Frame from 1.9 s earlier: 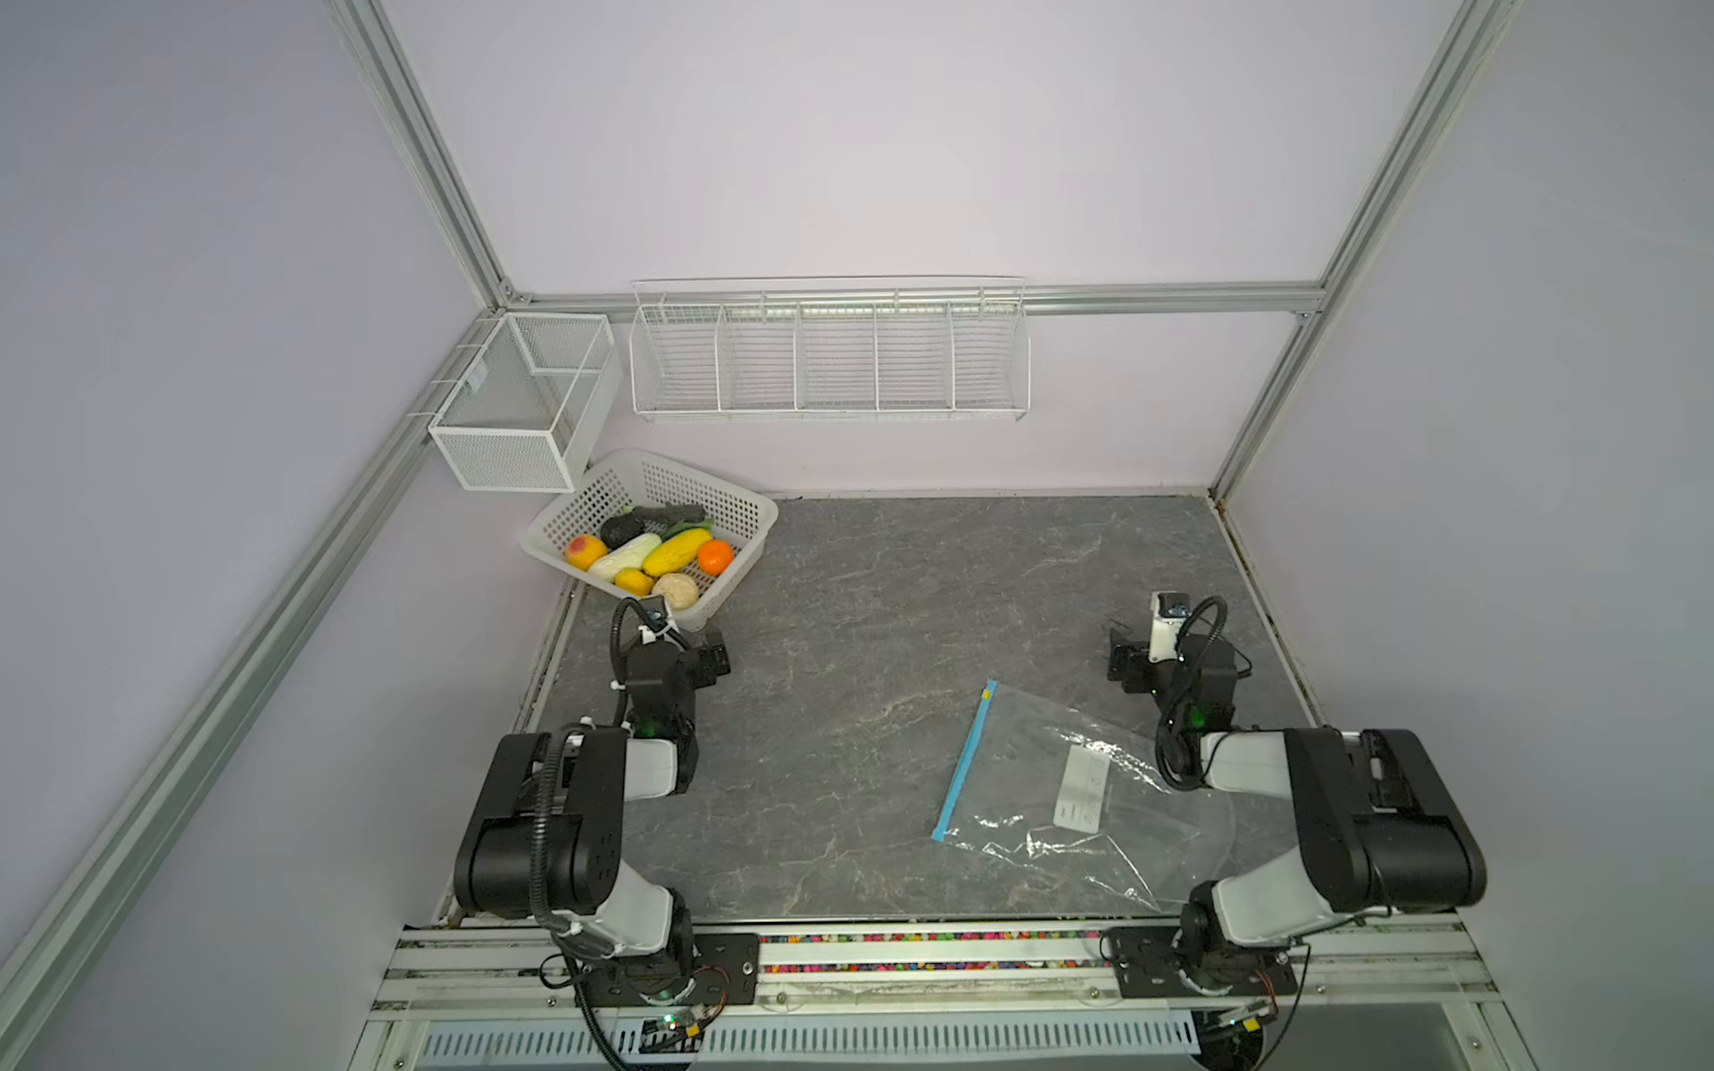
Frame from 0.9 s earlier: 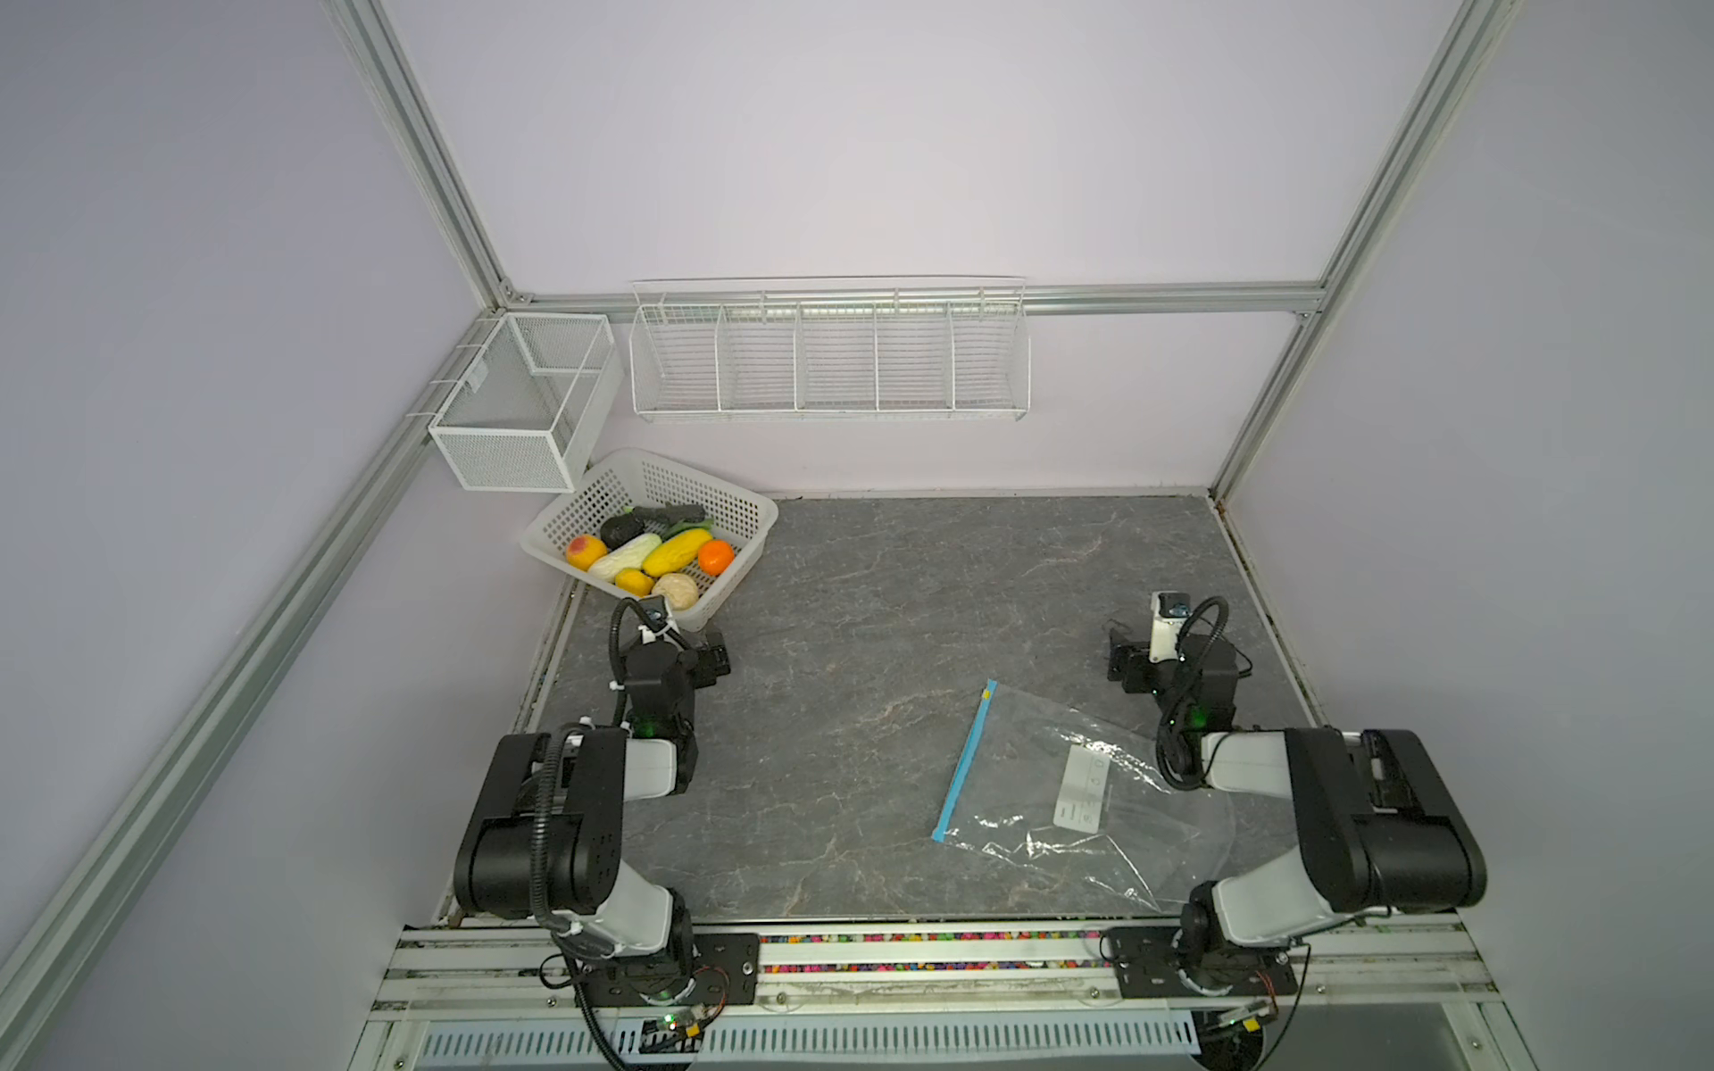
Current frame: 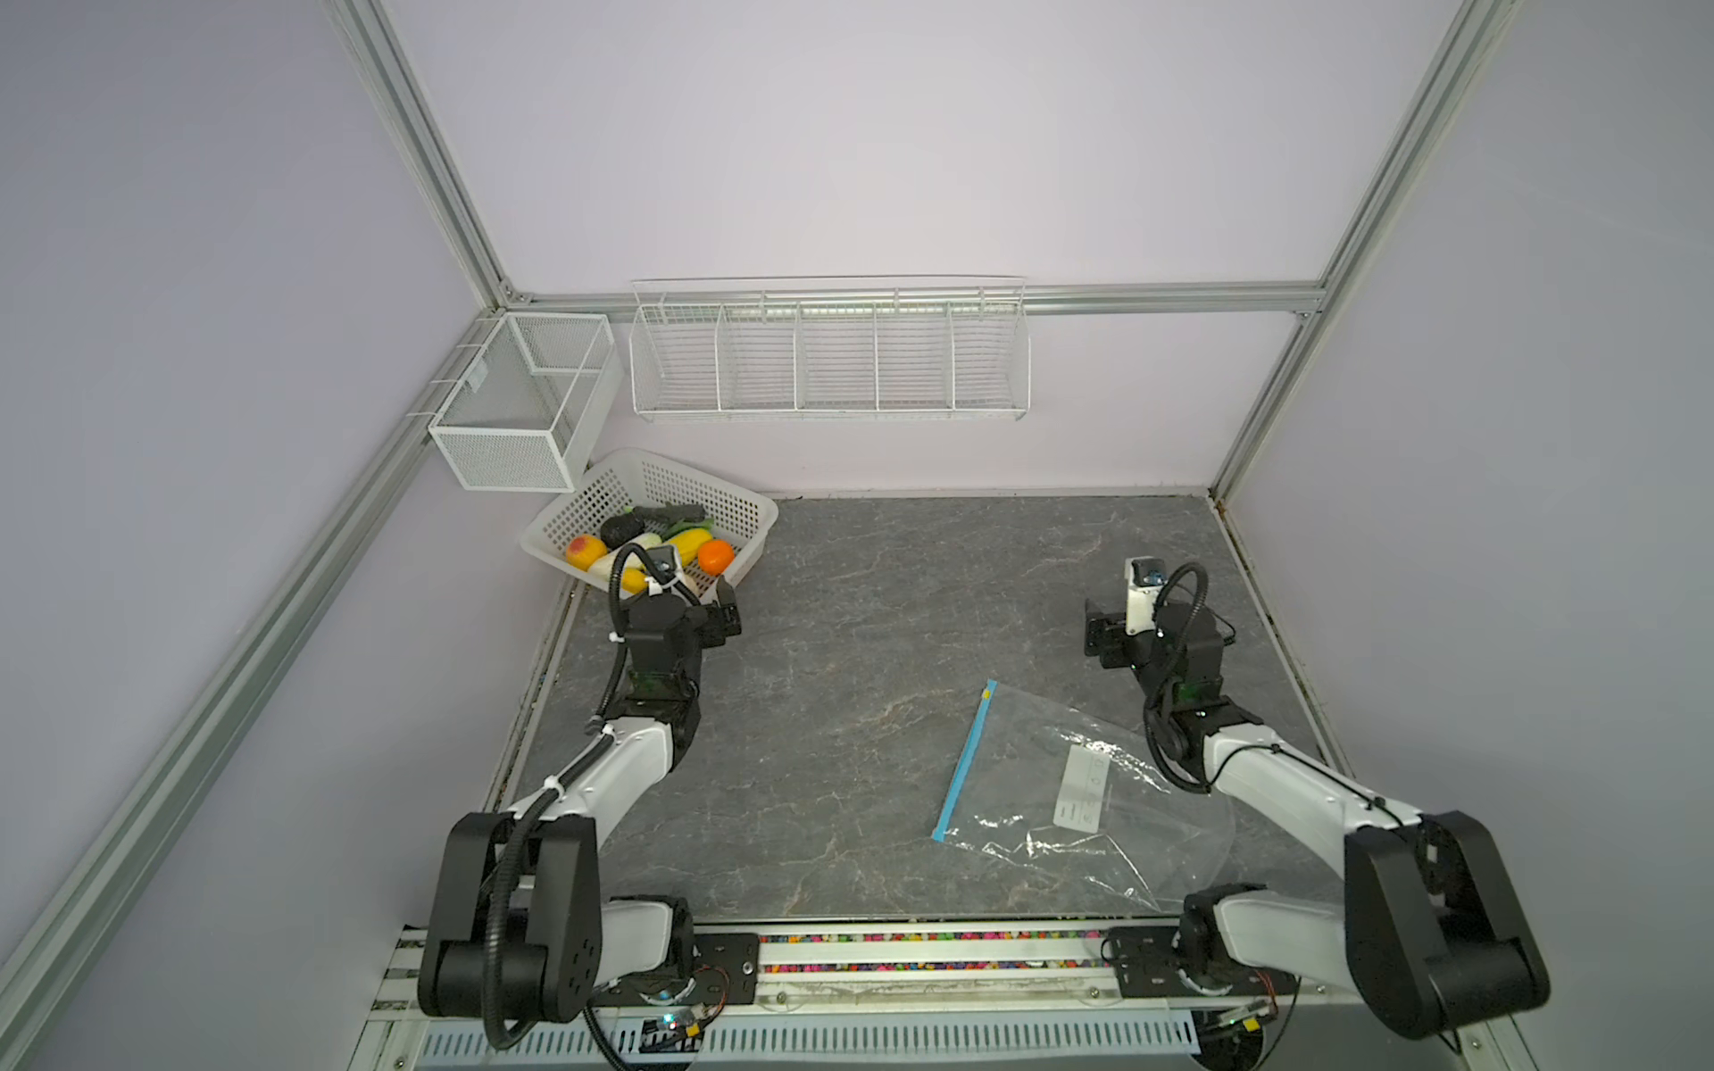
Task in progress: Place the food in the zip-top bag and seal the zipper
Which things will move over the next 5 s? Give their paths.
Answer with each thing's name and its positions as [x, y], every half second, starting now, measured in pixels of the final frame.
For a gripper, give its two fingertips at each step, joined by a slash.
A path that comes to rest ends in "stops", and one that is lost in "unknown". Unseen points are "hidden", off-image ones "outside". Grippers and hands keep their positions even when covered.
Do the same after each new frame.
white perforated basket: [651, 535] [651, 535] [654, 537] [666, 540] [692, 545] [718, 549] [747, 550] [775, 551] [785, 552] [785, 552] [803, 545]
yellow-red mango: [587, 552] [587, 552] [590, 553] [602, 559] [626, 571] [651, 582] [678, 586] [706, 590] [715, 592] [715, 592] [735, 583]
orange fruit: [715, 557] hidden hidden hidden hidden hidden hidden [841, 554] [841, 554] [841, 554] [861, 548]
yellow corn cob: [675, 552] hidden hidden hidden hidden hidden hidden [801, 565] [801, 565] [801, 565] [821, 557]
white radish: [624, 557] [624, 557] [626, 559] [627, 560] hidden hidden hidden [761, 578] [761, 578] [761, 578] [781, 572]
round beige bun: [675, 589] hidden hidden [700, 592] [735, 592] [769, 592] [799, 592] [828, 592] [838, 592] [838, 592] [857, 585]
dark eggplant: [627, 527] [627, 527] [628, 529] [638, 534] [660, 542] [682, 550] [707, 554] [731, 558] [739, 560] [739, 560] [759, 551]
dark green cucumber: [672, 517] hidden hidden hidden hidden hidden hidden [779, 535] [779, 535] [779, 535] [798, 527]
small yellow food piece: [632, 581] hidden hidden hidden hidden hidden hidden [782, 600] [782, 600] [782, 600] [802, 591]
left gripper: [694, 594]/[734, 594] [747, 544]/[755, 576] [762, 544]/[767, 569] [783, 544]/[786, 563] [814, 545]/[815, 560] [831, 544]/[832, 556] [795, 532]/[798, 553] [759, 521]/[764, 550] [720, 525]/[728, 550] [698, 531]/[708, 551] [713, 526]/[720, 538]
right gripper: [1090, 610]/[1122, 610] [959, 635]/[986, 624] [934, 641]/[959, 629] [919, 644]/[943, 631] [920, 642]/[943, 630] [918, 636]/[939, 625] [904, 617]/[919, 603] [889, 598]/[898, 580] [865, 580]/[875, 559] stops

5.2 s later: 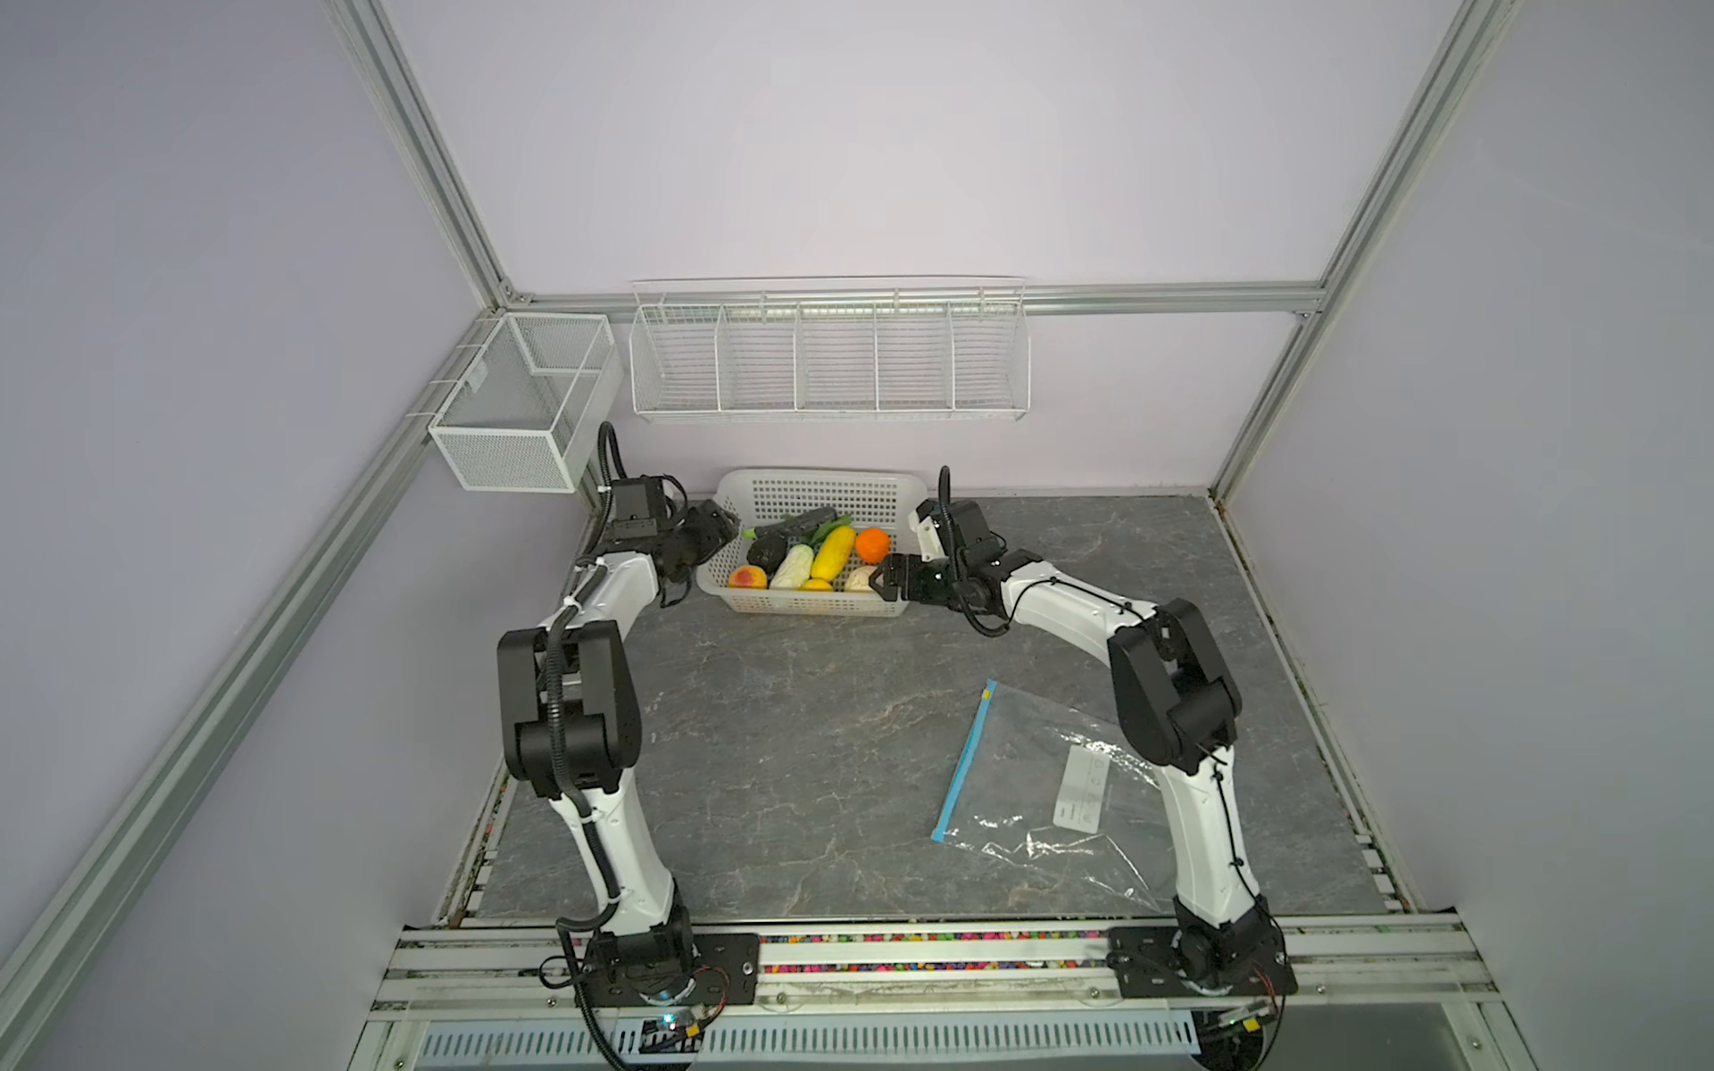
white perforated basket: [814, 541] [841, 541] stops
clear zip-top bag with blue zipper: [1082, 793] [1082, 793] [1082, 793] [1082, 793] [1082, 793] [1082, 793] [1082, 793] [1085, 794] [1083, 789] [1072, 763] [1059, 728]
yellow-red mango: [747, 578] [776, 578] stops
white radish: [793, 568] [822, 565] stops
round beige bun: [868, 581] [894, 579] stops
dark eggplant: [771, 546] [800, 546] stops
small yellow food piece: [814, 586] [843, 586] [849, 586] [849, 586] [849, 586] [849, 586] [849, 586] [849, 586] [849, 586] hidden hidden
left gripper: [726, 522]/[731, 530] [759, 524]/[762, 532] [760, 534]/[766, 547] [763, 582]/[773, 601] [779, 637]/[787, 655] [785, 649]/[793, 667] [787, 653]/[795, 672] [787, 653]/[795, 672] [789, 652]/[797, 669] [822, 644]/[829, 660] [876, 633]/[880, 649]
right gripper: [873, 581]/[876, 573] [900, 579]/[903, 571] [920, 577]/[924, 563] [933, 597]/[944, 580] [931, 651]/[952, 639] [941, 718]/[968, 703] [947, 747]/[975, 734] [956, 751]/[973, 743] [962, 752]/[971, 747] [957, 729]/[964, 724] [950, 690]/[955, 684]

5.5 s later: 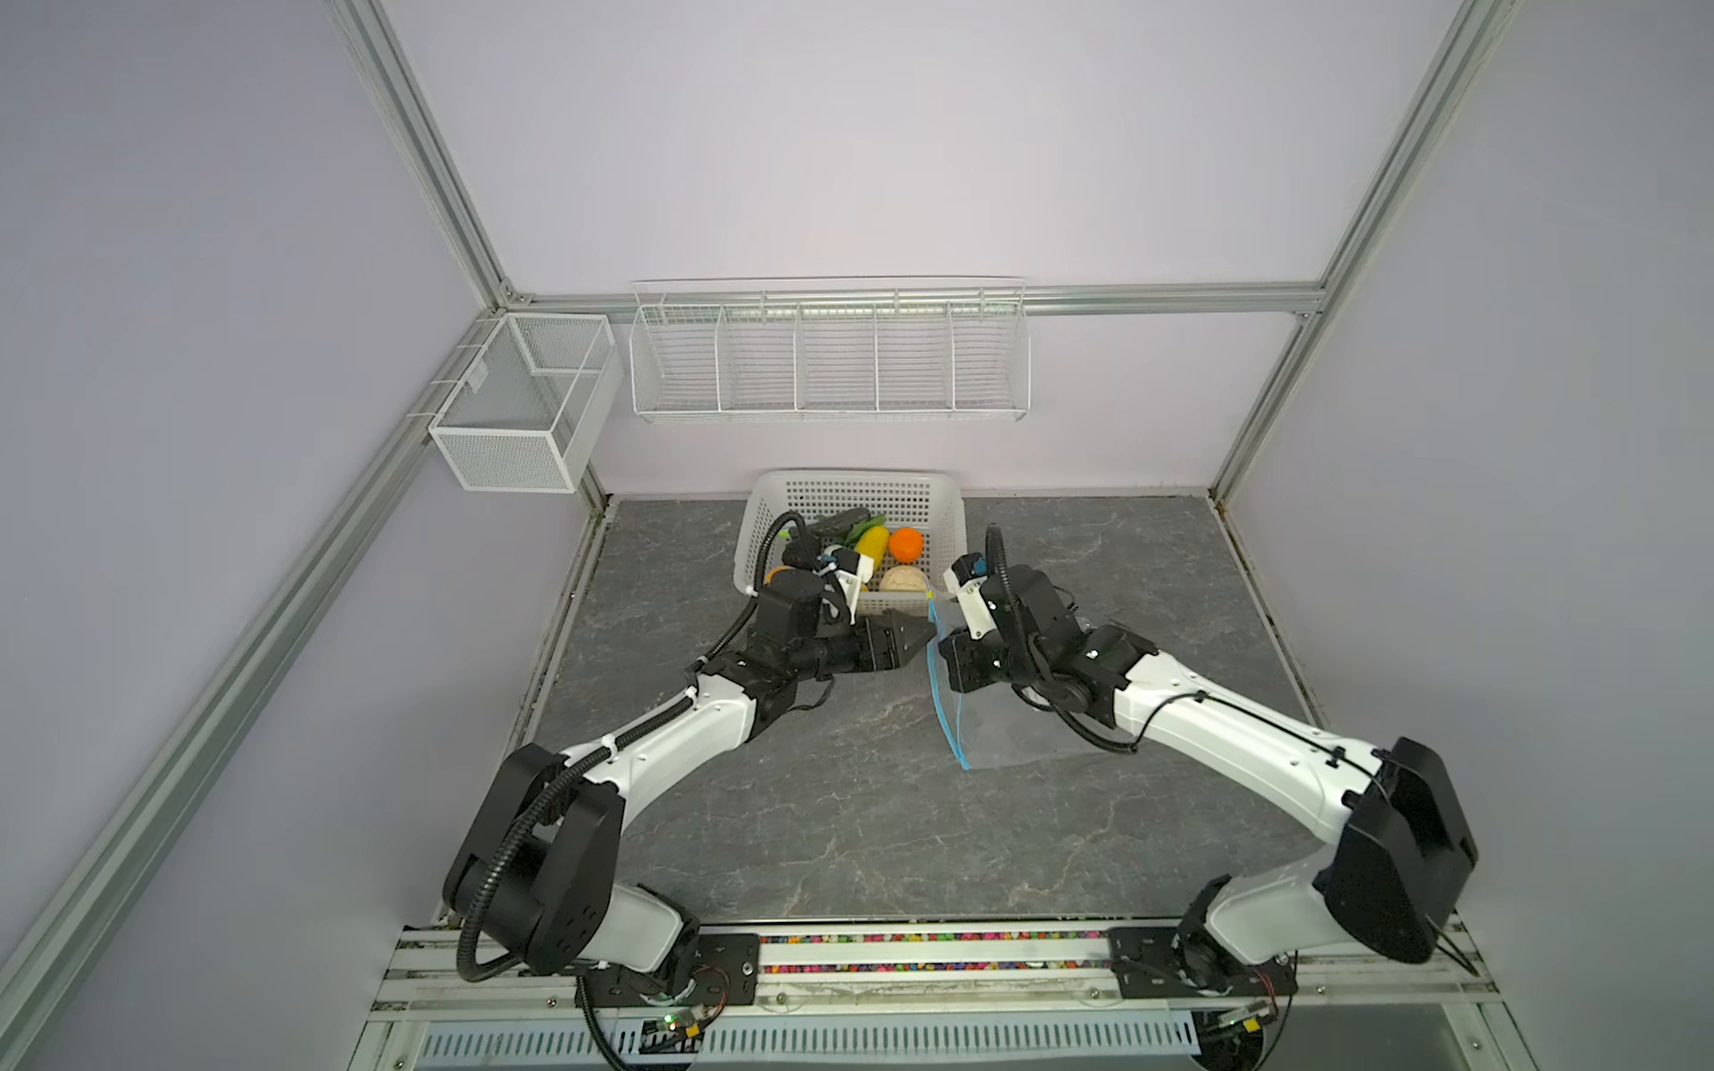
clear zip-top bag with blue zipper: [1047, 693] [1055, 683] [1055, 680] [1054, 676] [1048, 668] [1040, 659] [1030, 649] [1026, 643] [1023, 643] [1038, 621] [1055, 613]
left gripper: [929, 621]/[932, 637] [945, 627]/[945, 640] [950, 631]/[950, 640] [953, 636]/[953, 641] [950, 638]/[950, 644] [947, 631]/[947, 636] [945, 627]/[945, 632] [940, 629]/[940, 634] [938, 632]/[938, 637] [962, 618]/[962, 623] [988, 617]/[988, 623]
right gripper: [943, 651]/[945, 645] [953, 640]/[953, 635] [956, 638]/[956, 633] [961, 636]/[961, 631] [967, 635]/[967, 630] [958, 649]/[958, 644] [951, 653]/[952, 648] [941, 651]/[943, 645] [938, 641]/[940, 635] [956, 612]/[958, 607] [976, 595]/[979, 590]

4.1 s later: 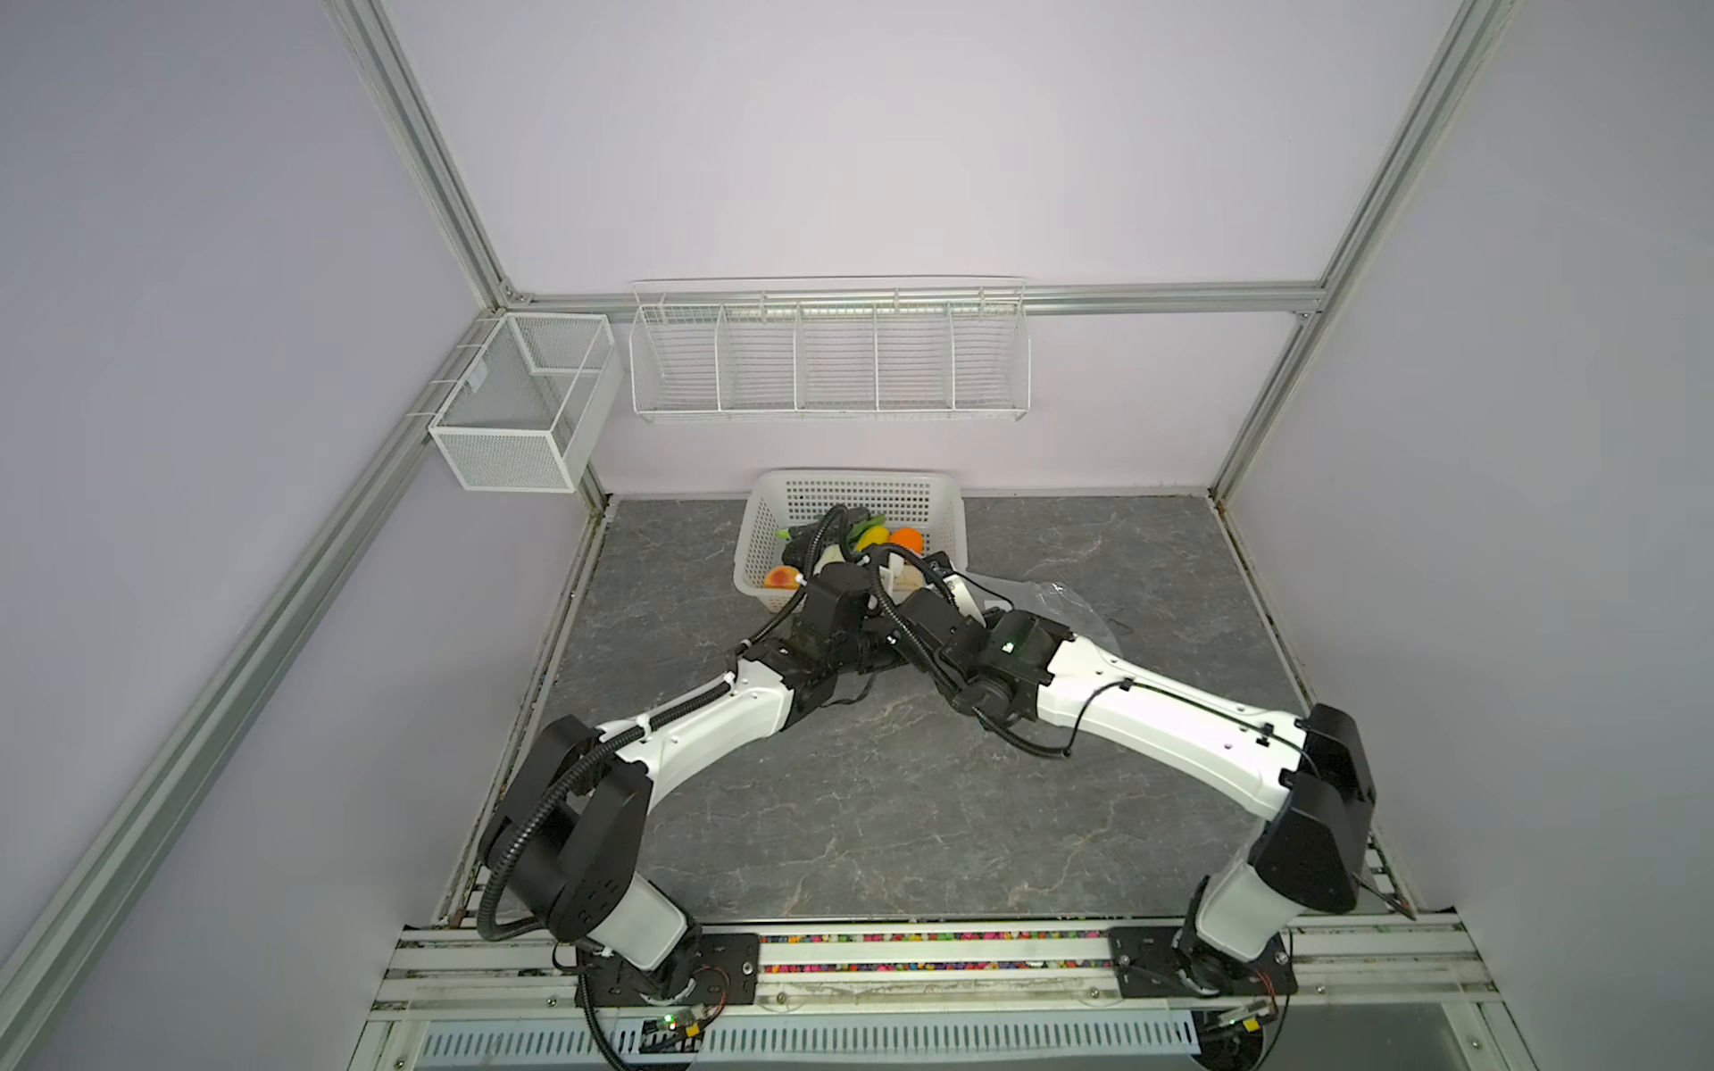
clear zip-top bag with blue zipper: [1023, 643] [1042, 616] [1058, 616] [1052, 633] [1045, 641] stops
left gripper: [937, 632]/[937, 637] [968, 615]/[968, 620] [991, 622]/[991, 628] [981, 637]/[981, 642] [969, 641]/[969, 647] [968, 644]/[968, 649] [957, 651]/[957, 656] [943, 656]/[943, 665] [936, 633]/[937, 654] [899, 570]/[900, 598] [852, 523]/[850, 552]
right gripper: [937, 640]/[940, 635] [960, 606]/[963, 600] [979, 597]/[982, 591] [968, 603]/[971, 598] [956, 604]/[959, 598] [954, 601]/[957, 596] [950, 601]/[952, 595] [948, 602]/[951, 597] [942, 602]/[945, 597] stops

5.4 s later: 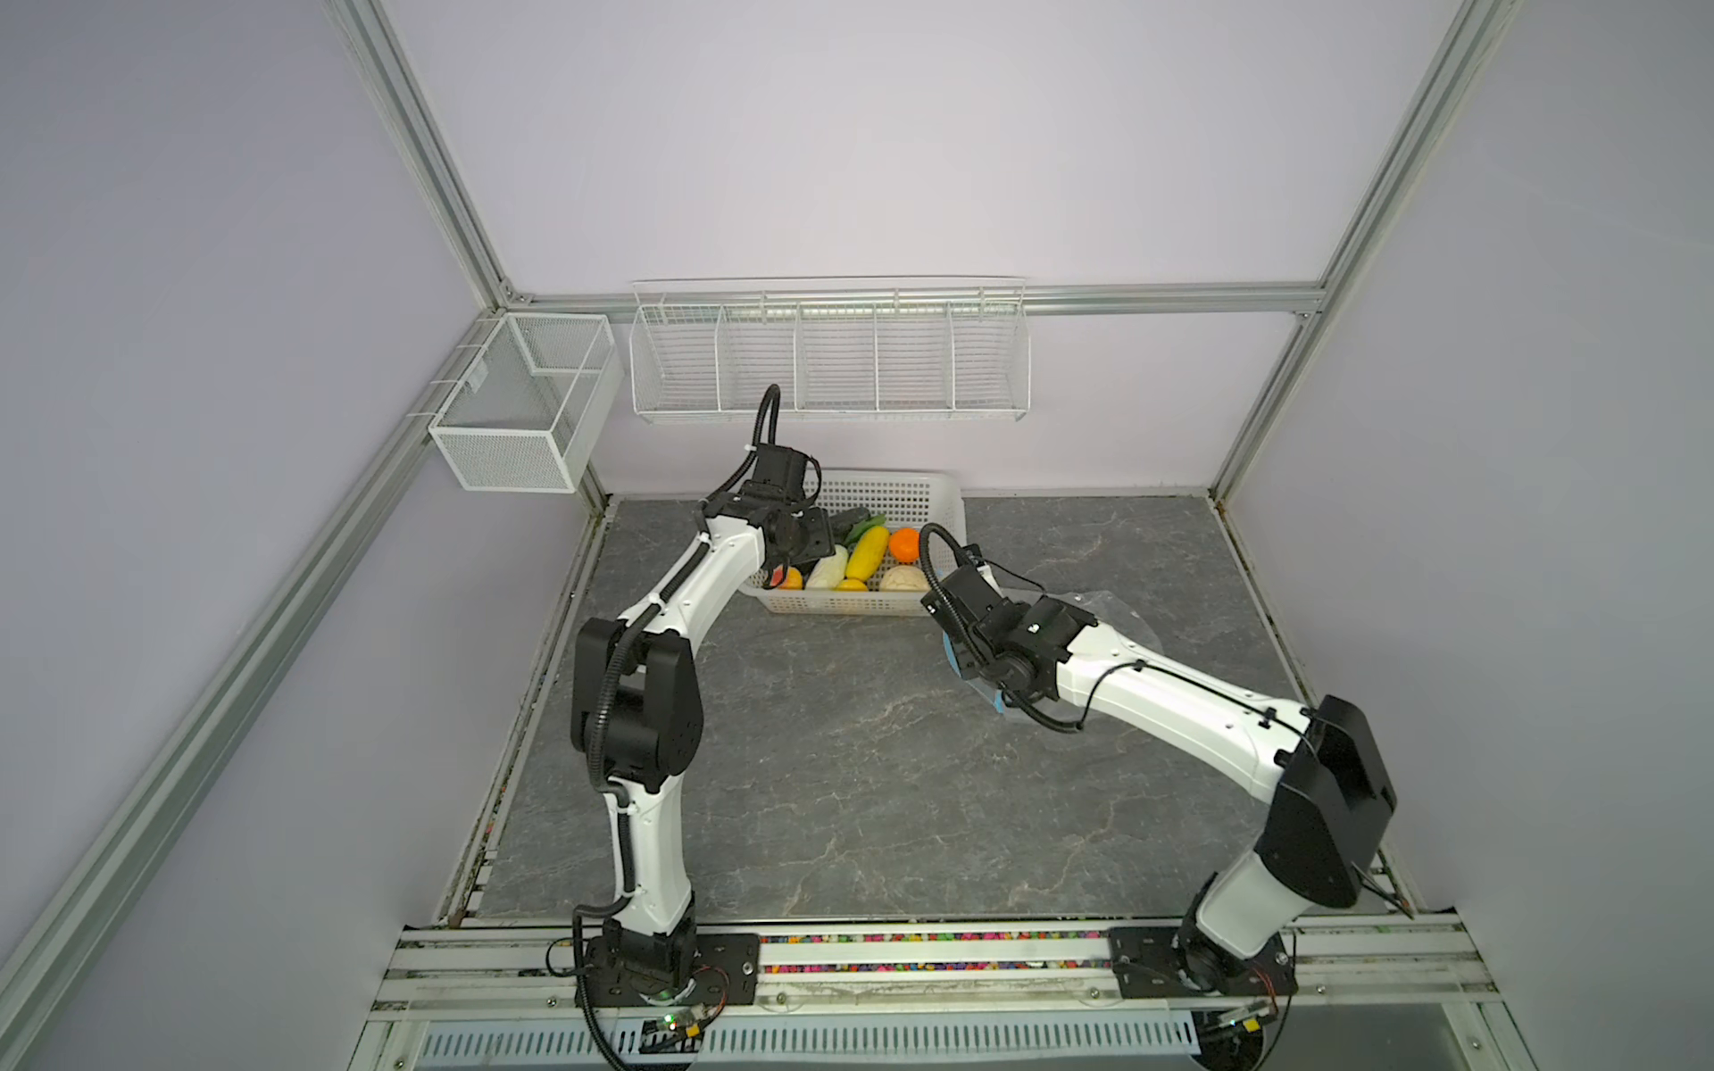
yellow-red mango: [785, 578] [785, 578] hidden hidden [793, 589] [803, 592] [817, 596] [875, 595] [904, 589] [928, 583] [947, 581]
left gripper: [822, 530]/[817, 560] [809, 554]/[788, 578] [809, 571]/[778, 588] [811, 582]/[777, 593] [811, 582]/[777, 594] [820, 581]/[789, 601] [834, 581]/[806, 612] [894, 576]/[865, 613] [922, 571]/[894, 609] [945, 566]/[917, 604] [963, 565]/[936, 602]
right gripper: [929, 605]/[932, 600] [929, 603]/[932, 598] [929, 601]/[932, 596] [929, 600]/[932, 594] [929, 598]/[932, 593] [933, 604]/[936, 599] [939, 614]/[942, 609] [940, 616]/[943, 610] [952, 610]/[954, 605] [967, 604]/[968, 599] [979, 600]/[979, 594]

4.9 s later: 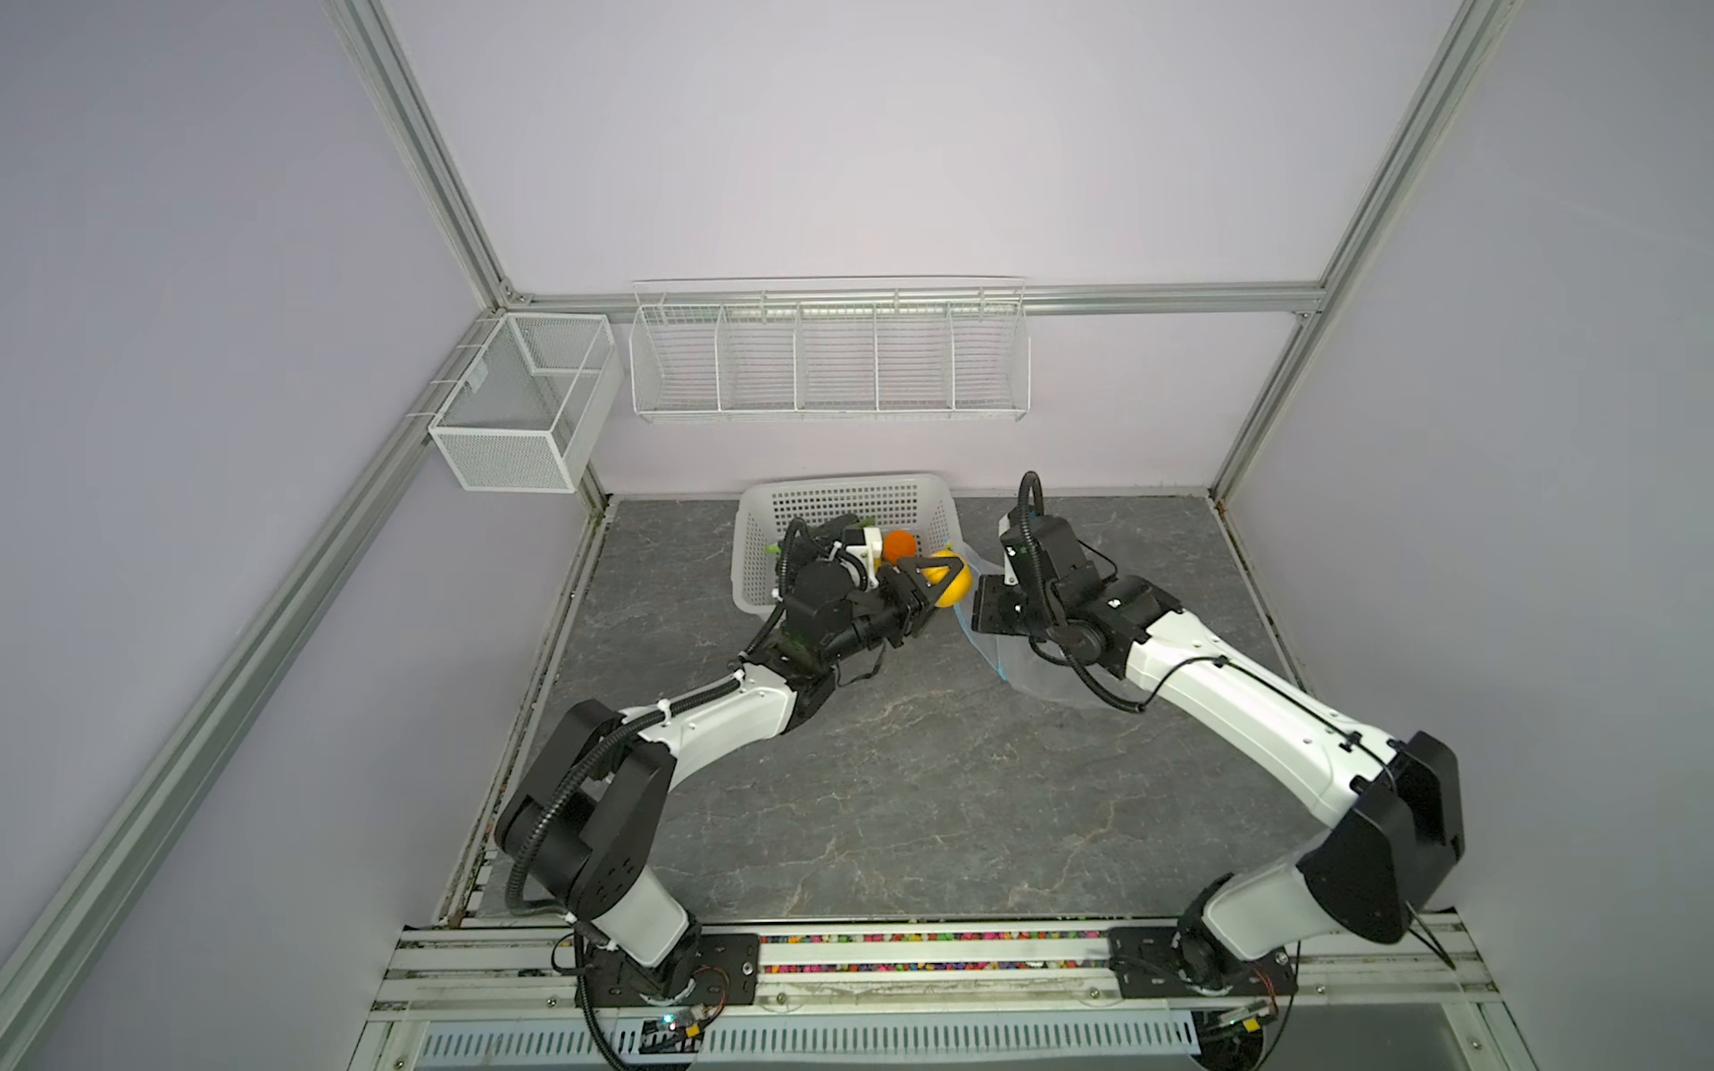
yellow-red mango: [945, 578] [952, 589] [959, 600] [959, 618] [961, 623] [964, 626] [968, 631] [969, 630] [970, 623] stops
left gripper: [961, 562]/[935, 600] [968, 572]/[941, 609] [975, 581]/[948, 619] [977, 601]/[948, 636] [980, 607]/[950, 642] [982, 608]/[953, 643] [981, 604]/[949, 649] [980, 600]/[949, 650] [981, 599]/[952, 644] stops

